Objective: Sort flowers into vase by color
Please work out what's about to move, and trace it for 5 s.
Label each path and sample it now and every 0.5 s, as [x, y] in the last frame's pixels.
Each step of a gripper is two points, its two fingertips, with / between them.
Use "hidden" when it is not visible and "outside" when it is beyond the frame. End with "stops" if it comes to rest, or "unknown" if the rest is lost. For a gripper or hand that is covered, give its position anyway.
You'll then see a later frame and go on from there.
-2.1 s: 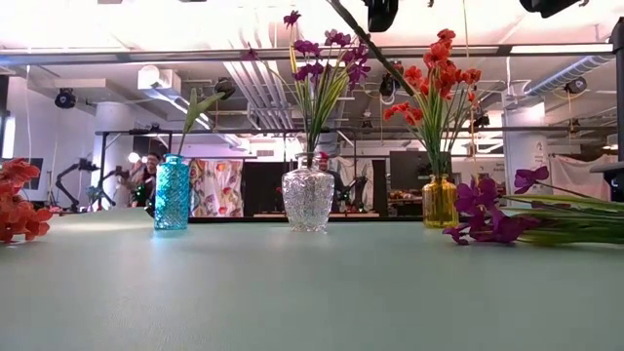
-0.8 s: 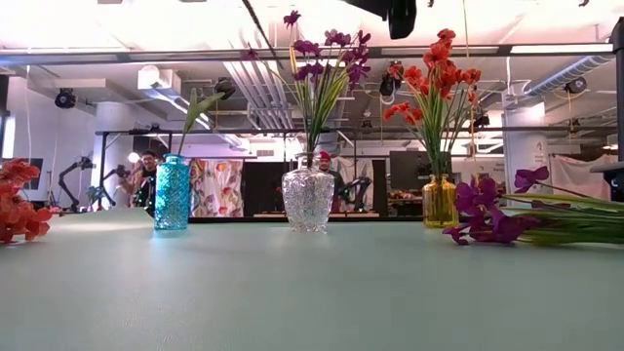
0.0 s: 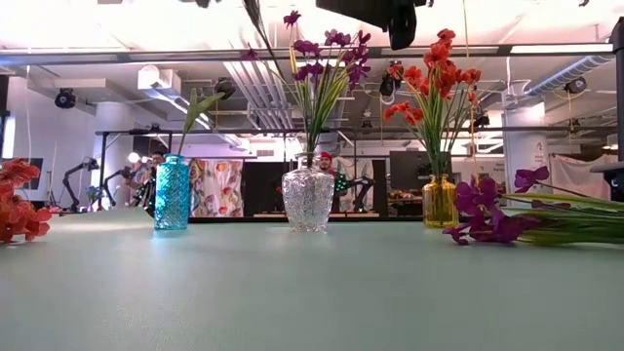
purple flower bunch: [258, 21] [266, 29] [272, 35] [281, 54] [290, 63] [291, 67] [293, 71] [296, 81] [301, 94] [302, 100] [304, 106]
robot's left gripper: outside [281, 31]/[281, 31] [283, 37]/[283, 37] [290, 55]/[290, 55] [296, 61]/[296, 61] [294, 53]/[294, 53] [296, 59]/[296, 58] [298, 63]/[299, 60] [294, 67]/[298, 56] [273, 48]/[279, 34] [257, 25]/[259, 2]
robot's right gripper: outside/[318, 5] outside outside outside outside stops

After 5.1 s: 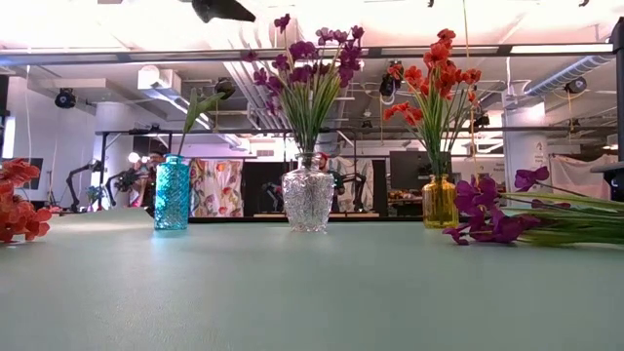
robot's left gripper: [256, 19]/outside outside [184, 2]/outside [163, 41]/outside [92, 87]/[78, 42] outside outside outside outside outside outside

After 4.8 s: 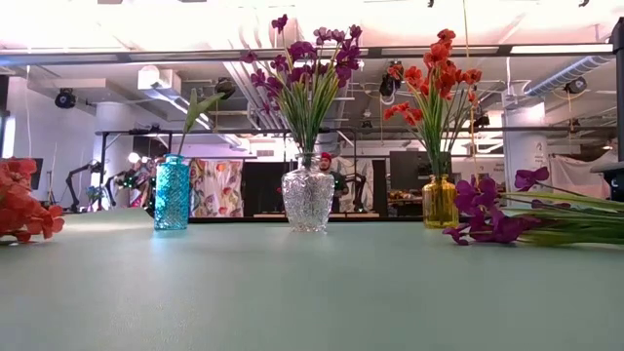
red flower bunch: [19, 204] [19, 204] [16, 205] [17, 205] [23, 199] [41, 164] hidden hidden hidden hidden [126, 9]

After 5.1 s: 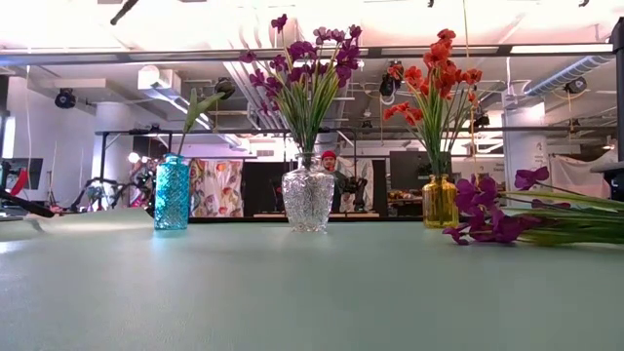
red flower bunch: [126, 9] [157, 14] [186, 17] [189, 17] [330, 14] [408, 34] [410, 29] [412, 41] [426, 55] [433, 73] [435, 84]
robot's left gripper: outside outside outside outside outside outside outside [226, 18]/[233, 29] [217, 23]/[224, 34] stops
robot's right gripper: outside outside outside outside outside [399, 18]/[399, 19] [406, 16]/[407, 17] [407, 39]/[408, 40] [421, 48]/[422, 48] [426, 58]/[427, 58] [425, 74]/[426, 74]

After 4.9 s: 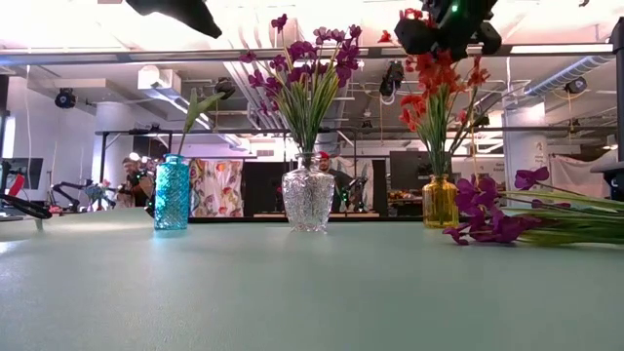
red flower bunch: [435, 83] [436, 91] [438, 99] [439, 103] stops
robot's right gripper: [426, 71]/[427, 71] [425, 78]/[426, 77] [426, 85]/[427, 85] [425, 89]/[431, 89] [421, 88]/[433, 87] [417, 81]/[433, 80] [419, 78]/[438, 77] [419, 72]/[445, 73] [417, 56]/[443, 65] [439, 41]/[467, 53] [437, 16]/[462, 36]

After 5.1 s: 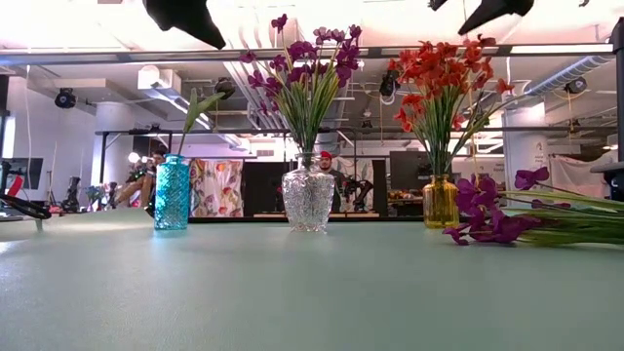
robot's left gripper: [216, 34]/[225, 46] [230, 56]/[231, 59] [264, 61]/[255, 45] [140, 117]/[130, 92] [119, 120]/[102, 95] [113, 123]/[87, 101] [137, 120]/[119, 102] [141, 112]/[118, 91] [149, 107]/[130, 87] [146, 109]/[130, 86] [199, 72]/[190, 44]
robot's right gripper: [436, 8]/[461, 30] outside outside [540, 16]/[544, 56] [478, 12]/[471, 69] [470, 12]/[471, 68] [484, 12]/[478, 68] [469, 12]/[471, 68] [459, 15]/[453, 70] [446, 11]/[460, 67] [597, 74]/[606, 95]

